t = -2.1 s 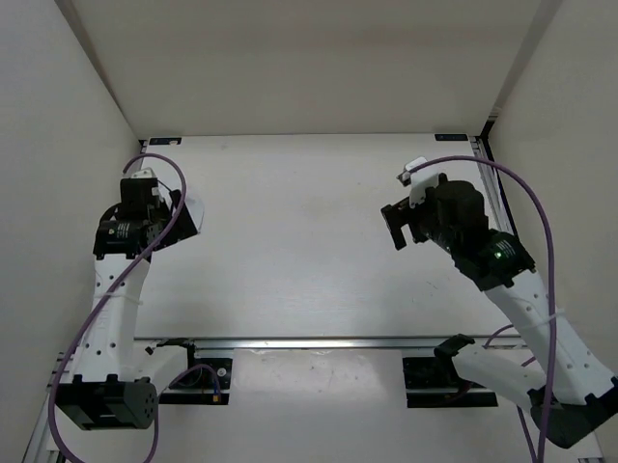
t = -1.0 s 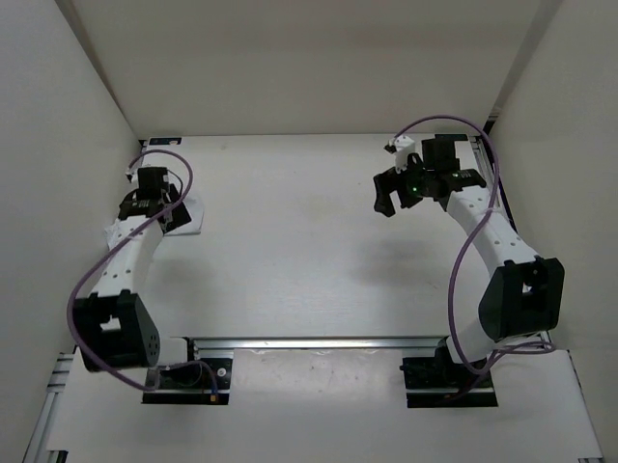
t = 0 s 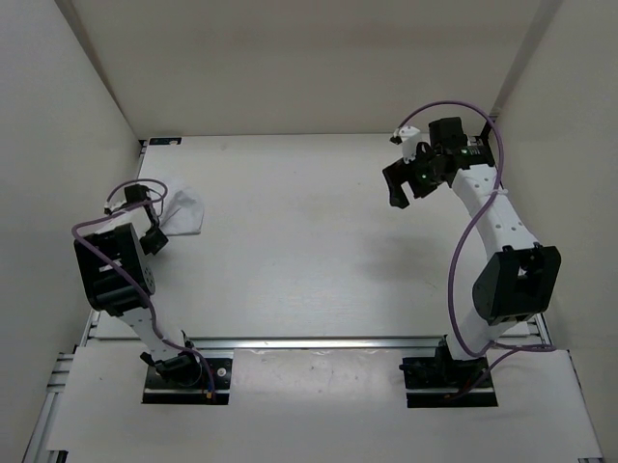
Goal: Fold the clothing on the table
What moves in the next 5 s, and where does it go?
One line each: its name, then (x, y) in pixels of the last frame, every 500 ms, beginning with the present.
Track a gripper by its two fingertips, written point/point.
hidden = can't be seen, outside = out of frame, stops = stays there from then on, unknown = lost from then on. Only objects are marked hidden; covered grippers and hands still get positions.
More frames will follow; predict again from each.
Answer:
white cloth garment: (168, 211) (169, 210) (180, 202) (270, 184) (287, 209) (288, 211) (288, 211) (288, 211) (288, 211) (295, 210) (336, 206)
robot's left gripper: (126, 269)/(150, 253) (124, 256)/(146, 241) (149, 241)/(150, 240) (258, 170)/(260, 168) (294, 194)/(321, 182) (251, 209)/(282, 216) (266, 233)/(291, 249) (261, 234)/(284, 248) (264, 228)/(279, 235) (277, 235)/(277, 235) (361, 198)/(361, 198)
robot's right gripper: (392, 202)/(416, 187) (392, 200)/(417, 185) (394, 200)/(420, 186) (399, 216)/(425, 203) (389, 212)/(412, 198) (366, 214)/(386, 202) (379, 206)/(400, 197) (399, 200)/(421, 196) (406, 203)/(428, 200) (407, 203)/(429, 201) (402, 209)/(424, 205)

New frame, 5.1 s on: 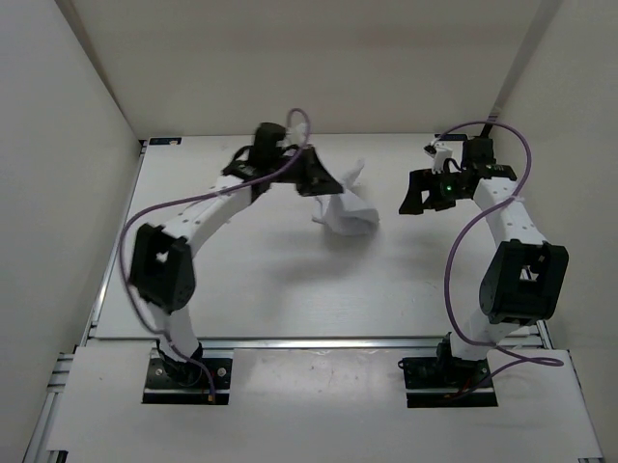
white cloth garment: (346, 205) (276, 239) (213, 269) (216, 268) (220, 267) (223, 266) (265, 219) stops
robot's left gripper: (341, 188)/(341, 188) (259, 259)/(273, 243) (203, 226)/(230, 210) (209, 228)/(235, 220) (216, 223)/(216, 223) (238, 235)/(238, 235) (303, 171)/(303, 171) (244, 175)/(273, 166) (204, 223)/(234, 212) (179, 242)/(209, 228) (176, 245)/(206, 230)
robot's right gripper: (401, 211)/(422, 207) (392, 218)/(414, 212) (386, 220)/(407, 213) (388, 220)/(409, 213) (393, 218)/(414, 212) (399, 218)/(422, 210) (397, 231)/(422, 219) (369, 191)/(387, 189) (303, 192)/(316, 193) (291, 199)/(302, 202) (285, 208)/(295, 210)

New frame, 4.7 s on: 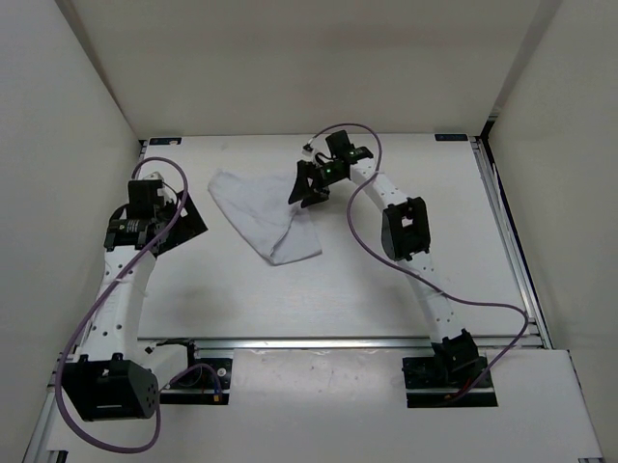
white cloth garment: (269, 214) (265, 217) (272, 235) (281, 259) (276, 264) (277, 265) (277, 261) (277, 250) (277, 238) stops
robot's left gripper: (174, 243)/(204, 228) (173, 247)/(203, 231) (169, 249)/(199, 233) (170, 248)/(202, 235) (227, 234)/(258, 237) (241, 217)/(266, 227) (256, 225)/(269, 232) (266, 212)/(266, 212) (280, 156)/(303, 141) (236, 199)/(268, 200) (221, 281)/(221, 281)
robot's right gripper: (289, 203)/(300, 206) (283, 212)/(290, 213) (265, 226)/(265, 226) (248, 251)/(234, 223) (330, 208)/(335, 199) (364, 211)/(371, 206) (399, 206)/(408, 204) (405, 202)/(415, 202) (400, 201)/(410, 200) (348, 217)/(348, 217) (329, 225)/(329, 225)

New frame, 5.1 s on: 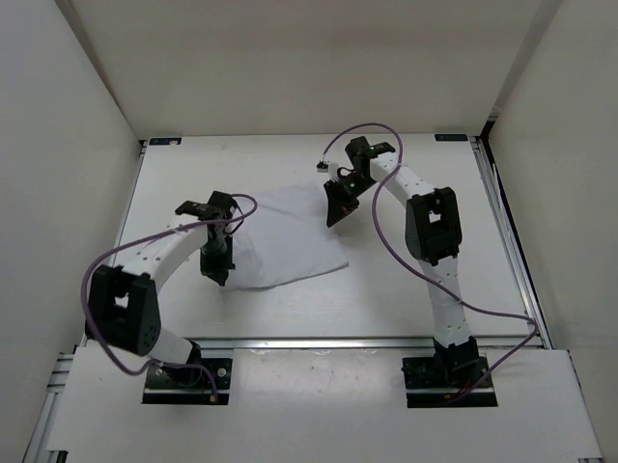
white cloth garment: (277, 237) (277, 237) (277, 237) (274, 239) (272, 243) (277, 251) (277, 252) (277, 252) (277, 253) (288, 253) (295, 253)
robot's left gripper: (224, 283)/(224, 283) (256, 257)/(256, 257) (256, 243)/(256, 243) (236, 255)/(236, 255) (231, 262)/(231, 262) (289, 271)/(289, 271) (273, 251)/(273, 251) (244, 259)/(244, 259) (236, 280)/(236, 280) (275, 293)/(275, 293) (272, 237)/(301, 242)
robot's right gripper: (328, 225)/(328, 225) (334, 234)/(334, 234) (327, 239)/(327, 239) (326, 248)/(326, 248) (327, 248)/(327, 248) (343, 207)/(343, 207) (340, 220)/(340, 220) (331, 247)/(331, 247) (342, 252)/(342, 252) (344, 223)/(344, 223) (343, 198)/(346, 197)

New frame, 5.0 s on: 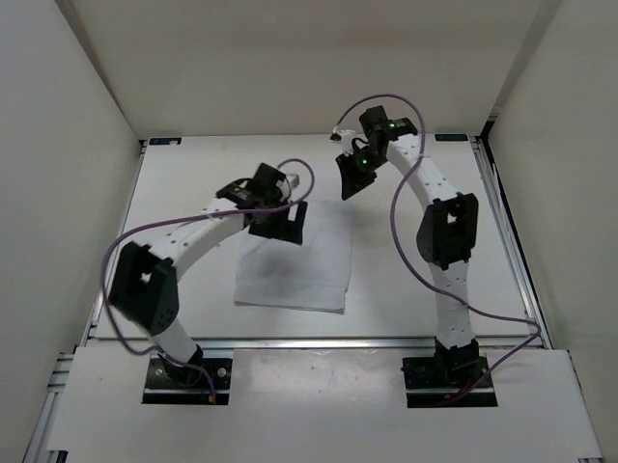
white cloth garment: (295, 253) (295, 253) (295, 253) (295, 253) (295, 253) (306, 253) (317, 251) stops
robot's left gripper: (272, 237)/(300, 242) (222, 250)/(251, 248) (216, 273)/(245, 270) (225, 295)/(254, 294) (228, 293)/(250, 292) (261, 299)/(263, 299) (274, 301)/(298, 296) (269, 298)/(293, 292) (271, 302)/(283, 298) (266, 309)/(288, 300) (230, 301)/(246, 285)
robot's right gripper: (344, 198)/(346, 197) (343, 267)/(359, 246) (348, 261)/(366, 257) (345, 279)/(363, 285) (328, 280)/(340, 285) (349, 281)/(349, 281) (361, 273)/(379, 278) (363, 294)/(375, 297) (371, 297)/(371, 297) stops

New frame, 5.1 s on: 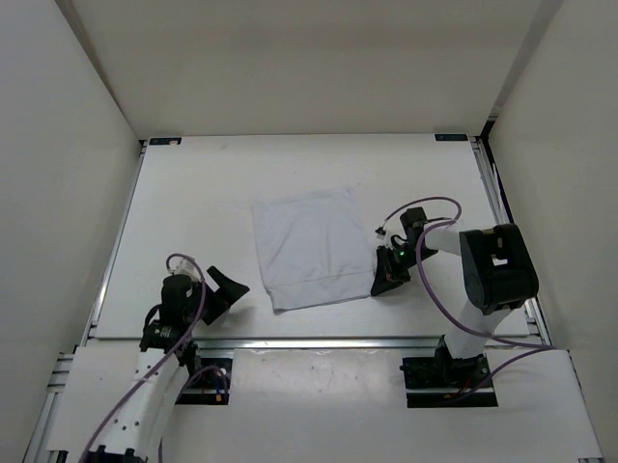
white cloth garment: (313, 250) (312, 250) (312, 250) (312, 249) (313, 249) (311, 250) (313, 254) (312, 252) (308, 238) (310, 231) (308, 231)
robot's left gripper: (229, 304)/(247, 288) (189, 236)/(221, 225) (209, 234)/(217, 233) (249, 297)/(267, 291) (273, 303)/(288, 298) (276, 306)/(276, 306) (281, 305)/(281, 305) (273, 285)/(274, 284) (266, 251)/(266, 250) (270, 252)/(270, 251) (262, 250)/(262, 250)
robot's right gripper: (373, 293)/(373, 293) (370, 295)/(370, 295) (369, 296)/(369, 296) (375, 290)/(375, 290) (375, 290)/(375, 290) (375, 289)/(375, 289) (384, 282)/(384, 282) (377, 249)/(377, 249) (365, 212)/(365, 212) (372, 216)/(372, 216) (365, 208)/(365, 208)

